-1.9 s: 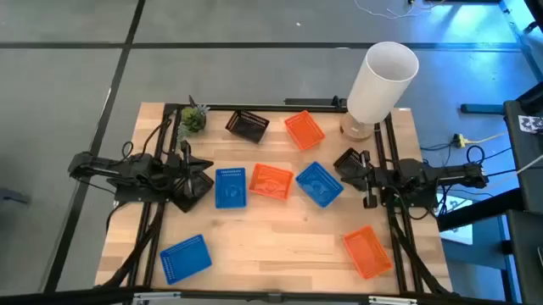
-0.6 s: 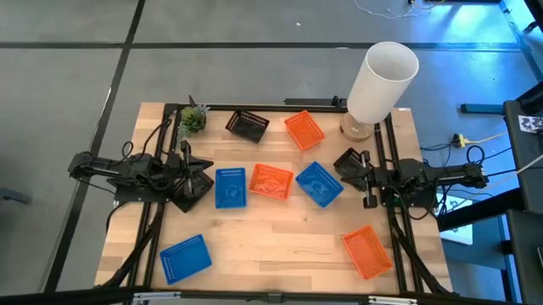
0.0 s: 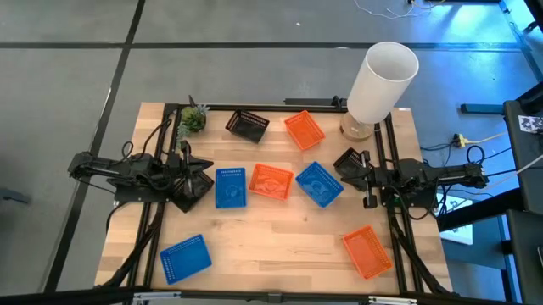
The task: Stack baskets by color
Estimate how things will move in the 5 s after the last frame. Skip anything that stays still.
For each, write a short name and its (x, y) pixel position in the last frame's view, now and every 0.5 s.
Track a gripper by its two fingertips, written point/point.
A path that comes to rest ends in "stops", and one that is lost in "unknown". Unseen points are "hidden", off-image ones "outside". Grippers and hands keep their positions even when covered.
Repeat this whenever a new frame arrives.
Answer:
robot's left gripper: (213, 163)/(213, 163) (212, 161)/(212, 161) (207, 154)/(207, 154) (200, 186)/(200, 186) (197, 204)/(197, 204) (189, 215)/(190, 215) (191, 218)/(193, 223) (197, 230)/(198, 236) stops

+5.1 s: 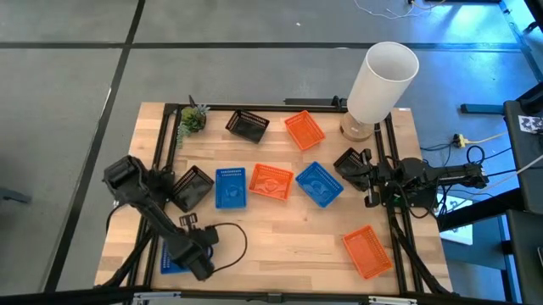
blue plastic basket: (186, 254) (213, 228) (227, 196) (232, 187) stops
robot's left gripper: (198, 235)/(198, 235) (211, 216)/(211, 216) (221, 173)/(221, 173) (222, 175)/(222, 175) (222, 177)/(222, 177) (222, 168)/(225, 169) (219, 156)/(222, 157) (208, 150)/(211, 152) (203, 149)/(206, 151) stops
robot's right gripper: (343, 177)/(343, 176) (348, 168)/(348, 167) (348, 164)/(348, 163) (348, 164)/(348, 163) (348, 164)/(348, 163) (349, 164)/(349, 163) (355, 154)/(355, 154) (342, 174)/(342, 174) (316, 190)/(319, 187) (306, 197)/(311, 194) (309, 194)/(309, 193)

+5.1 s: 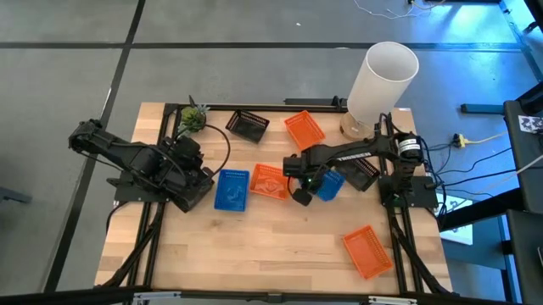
blue plastic basket: (322, 180) (302, 164) (283, 147) (267, 139) (255, 151) (243, 163) (238, 175) (238, 179) (235, 182) stops
robot's left gripper: (202, 153)/(204, 155) (200, 186)/(202, 187) (219, 211)/(221, 213) (214, 213)/(216, 214) (217, 209)/(219, 210) (207, 211)/(208, 213) (201, 200)/(201, 202) (201, 201)/(201, 202) (200, 200)/(201, 201) (189, 197)/(190, 198) (191, 200)/(193, 201)
robot's right gripper: (312, 192)/(312, 191) (298, 163)/(298, 163) (274, 154)/(274, 154) (274, 155)/(274, 155) (270, 155)/(270, 155) (254, 171)/(254, 171) (249, 184)/(249, 184) (252, 184)/(250, 184) (250, 175)/(246, 172) (259, 165)/(256, 159) (275, 164)/(272, 158)

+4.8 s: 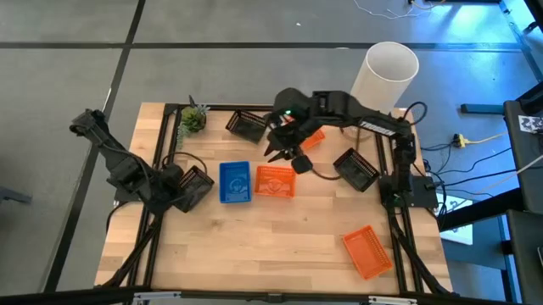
black plastic basket: (191, 188) (191, 188) (192, 186) (190, 185) (210, 164) (229, 143) (243, 128) (248, 124) stops
robot's left gripper: (187, 199)/(189, 200) (193, 200)/(195, 202) (198, 202)/(200, 203) (196, 199)/(198, 200) (204, 189)/(204, 189) (219, 156)/(219, 156) (242, 134)/(242, 134) (241, 127)/(241, 127) (243, 126)/(242, 128) (245, 119)/(245, 121) (238, 111)/(238, 115)
robot's right gripper: (269, 162)/(266, 157) (282, 170)/(278, 164) (283, 169)/(279, 164) (285, 170)/(281, 165) (292, 143)/(290, 137) (311, 117)/(312, 110) (320, 116)/(322, 110) (326, 119)/(327, 113) (326, 118)/(328, 112) (336, 129)/(339, 124) (345, 165)/(349, 163)

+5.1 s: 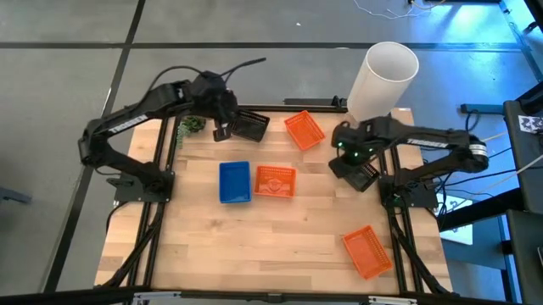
black plastic basket: (356, 169) (356, 169) (355, 169) (344, 157) (320, 130) (300, 108) (298, 105) (282, 102) (260, 115) (251, 120) (253, 120)
robot's left gripper: (236, 110)/(237, 114) (233, 109)/(234, 112) (233, 109)/(234, 112) (226, 116)/(227, 119) (225, 133)/(227, 135) (226, 134)/(227, 136) (241, 131)/(242, 134) (225, 119)/(226, 122) (208, 109)/(210, 112) stops
robot's right gripper: (345, 170)/(349, 168) (340, 177)/(344, 174) (342, 178)/(345, 175) (326, 163)/(326, 162) (294, 121)/(294, 121) (287, 118)/(287, 118) (289, 114)/(289, 114) (267, 109)/(267, 109) (245, 117)/(245, 117) (248, 120)/(248, 120) (248, 122)/(248, 122)

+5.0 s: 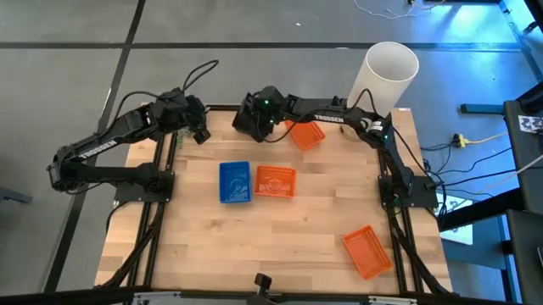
orange plastic basket: (305, 130) (305, 130) (305, 130) (305, 130) (305, 130) (302, 129) (300, 128) (289, 143) (276, 172) (278, 178) (280, 175)
robot's left gripper: (206, 107)/(208, 110) (206, 107)/(208, 110) (206, 107)/(208, 110) (208, 115)/(209, 117) (208, 120)/(210, 123) (208, 120)/(210, 123) (211, 123)/(212, 126) (210, 130)/(211, 132) (215, 141)/(215, 144) stops
robot's right gripper: (248, 122)/(248, 122) (254, 128)/(255, 127) (257, 128)/(259, 123) (286, 128)/(290, 124) (291, 138)/(295, 134) (291, 144)/(295, 140) (292, 143)/(292, 142) (286, 155)/(286, 155) (272, 185)/(272, 185) (278, 192)/(279, 191) (285, 177)/(286, 175)

